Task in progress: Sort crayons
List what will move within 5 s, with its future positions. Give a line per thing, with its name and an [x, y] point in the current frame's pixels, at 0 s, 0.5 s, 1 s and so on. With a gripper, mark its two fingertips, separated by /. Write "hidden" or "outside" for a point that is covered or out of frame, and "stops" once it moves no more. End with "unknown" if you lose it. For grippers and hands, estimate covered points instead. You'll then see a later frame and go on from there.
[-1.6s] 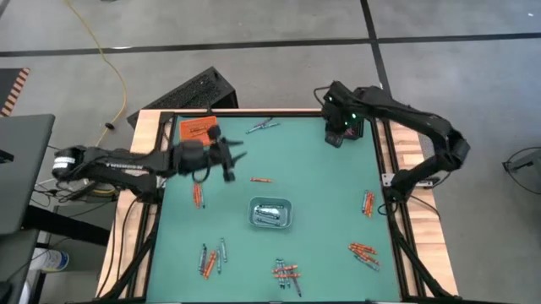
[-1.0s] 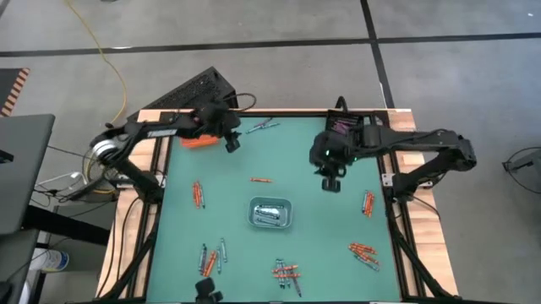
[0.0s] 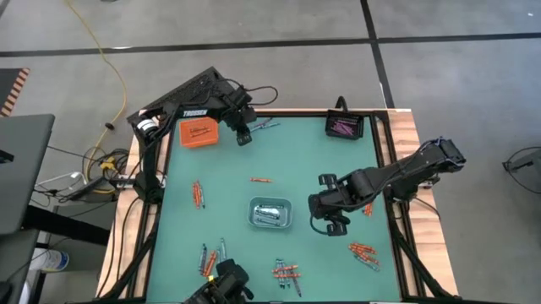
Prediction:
blue crayon: [255, 128] [256, 129] [257, 130] [259, 134] [263, 156] [267, 183] [272, 213] stops
robot's left gripper: [246, 129]/[248, 134] [248, 132]/[248, 134] [249, 133]/[249, 133] [249, 135]/[249, 135] [251, 149]/[251, 149] [256, 199]/[256, 199] [256, 214]/[255, 214] [258, 209]/[257, 213] [248, 192]/[247, 200] [240, 173]/[239, 180] [237, 184]/[237, 191]
robot's right gripper: [321, 214]/[320, 207] [319, 216]/[318, 209] [319, 217]/[318, 210] [316, 209]/[316, 202] [306, 193]/[307, 186] [308, 192]/[308, 186] [306, 189]/[306, 184] [306, 181]/[307, 176] [304, 166]/[305, 161] [298, 137]/[298, 128] [287, 125]/[286, 118]

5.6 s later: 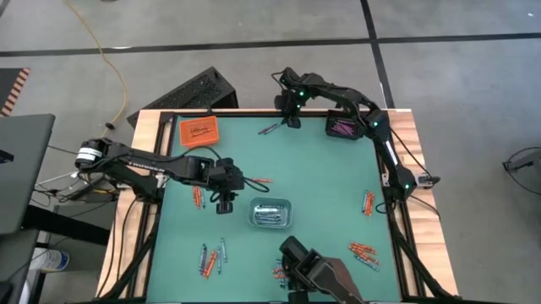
blue crayon: [272, 129] [272, 130] [273, 131] [272, 130] [273, 130] [273, 142] [265, 156] [260, 169] hidden hidden [264, 211]
robot's left gripper: [238, 187]/[238, 194] [240, 187]/[240, 194] [242, 187]/[242, 194] [243, 187]/[243, 194] [243, 187]/[243, 194] [243, 186]/[243, 193] [241, 173]/[241, 180] [240, 157]/[240, 164] [238, 143]/[239, 150] [235, 143]/[236, 150] [241, 144]/[241, 151]
robot's right gripper: [281, 124]/[280, 117] [280, 125]/[279, 118] [280, 130]/[278, 125] [284, 131]/[283, 129] [284, 132]/[284, 132] [285, 137]/[285, 137] [281, 157]/[281, 157] [287, 194]/[287, 194] [288, 213]/[288, 213] [281, 211]/[281, 211] [281, 212]/[281, 210]

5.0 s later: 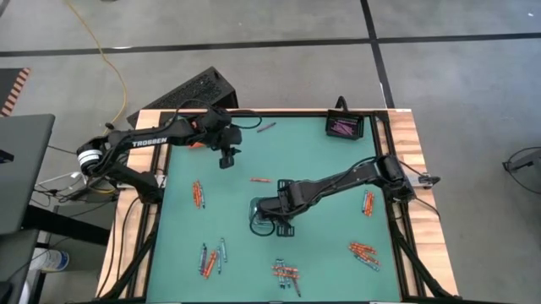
purple crayon: [266, 127] [266, 127] [266, 127] [266, 127] [267, 127] [268, 127] [272, 131] [285, 135] [291, 139] [293, 140] [299, 137]
robot's left gripper: [241, 144]/[241, 151] [252, 143]/[253, 150] [259, 130]/[260, 136] [260, 127]/[261, 133] [259, 130]/[260, 136] [260, 133]/[260, 133] [265, 133]/[265, 133] [278, 137]/[278, 137] [283, 139]/[283, 139] [286, 140]/[286, 140] [294, 136]/[294, 136]
robot's right gripper: [281, 212]/[281, 210] [286, 211]/[286, 204] [299, 213]/[299, 206] [306, 218]/[307, 211] [319, 212]/[322, 205] [321, 211]/[324, 204] [327, 199]/[330, 192] [327, 185]/[331, 178] [338, 161]/[342, 153] [337, 140]/[339, 131] [322, 136]/[322, 128]

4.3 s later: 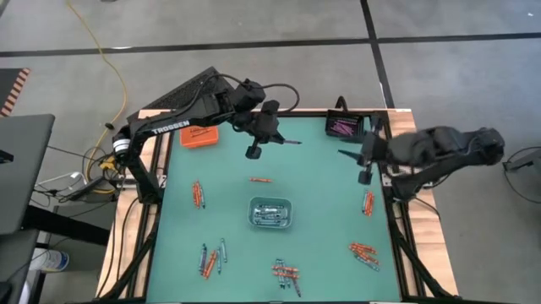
purple crayon: [291, 142] [297, 138] [303, 134] [306, 134] [308, 137] [309, 139] [311, 139] hidden [340, 127] stops
robot's left gripper: [283, 141]/[283, 141] [291, 138]/[291, 138] [300, 133]/[300, 133] [305, 137]/[305, 137] [307, 137]/[307, 137] [308, 138]/[308, 138] [308, 137]/[307, 140] [284, 142]/[281, 154] [260, 170]/[257, 180] [250, 171]/[248, 183] [223, 176]/[222, 188]
robot's right gripper: [338, 150]/[340, 141] [326, 136]/[327, 128] [316, 138]/[316, 130] [312, 142]/[311, 132] [312, 147]/[311, 136] [311, 142]/[311, 137] [310, 137]/[310, 136] [323, 112]/[323, 112] [335, 114]/[335, 114] [339, 119]/[339, 119] [340, 123]/[341, 120]

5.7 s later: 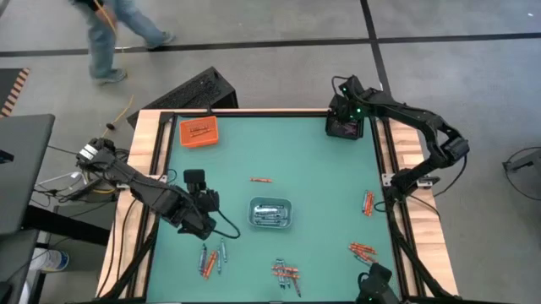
blue crayon: [223, 250] [223, 250] [223, 250] hidden hidden hidden hidden hidden hidden [270, 215] [273, 214]
robot's left gripper: [209, 190]/[209, 202] [211, 213]/[208, 225] [226, 227]/[218, 235] [229, 235]/[223, 239] [228, 240]/[222, 243] [226, 242]/[220, 245] [228, 245]/[227, 245] [230, 239]/[230, 239] [255, 219]/[255, 219] [265, 215]/[265, 215] [267, 209]/[267, 210]
robot's right gripper: [333, 118]/[335, 116] [320, 121]/[321, 117] [313, 141]/[314, 137] [315, 157]/[315, 154] [317, 157]/[317, 153] [316, 161]/[316, 157] [316, 163]/[316, 160] [316, 164]/[316, 160] [318, 170]/[318, 166] [325, 191]/[324, 187] [335, 203]/[335, 198]

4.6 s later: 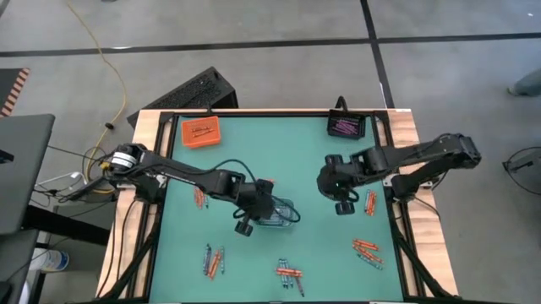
orange crayon: [366, 243] [366, 243] [366, 243] hidden hidden hidden hidden hidden [354, 228] [334, 212] [318, 202]
robot's left gripper: [267, 216]/[267, 216] [266, 208]/[265, 210] [265, 208]/[263, 213] [268, 221]/[264, 226] [275, 225]/[271, 230] [276, 225]/[271, 230] [276, 220]/[272, 225] [274, 214]/[270, 220] [276, 213]/[272, 219] [290, 205]/[287, 211] [303, 196]/[301, 203]
robot's right gripper: [325, 194]/[324, 190] [339, 206]/[339, 202] [353, 227]/[353, 223] [364, 247]/[365, 243] [370, 245]/[370, 242] [371, 243]/[372, 240] [371, 241]/[371, 241] [371, 238]/[371, 238] [357, 228]/[357, 228] [333, 211]/[333, 211] [317, 202]/[317, 202]

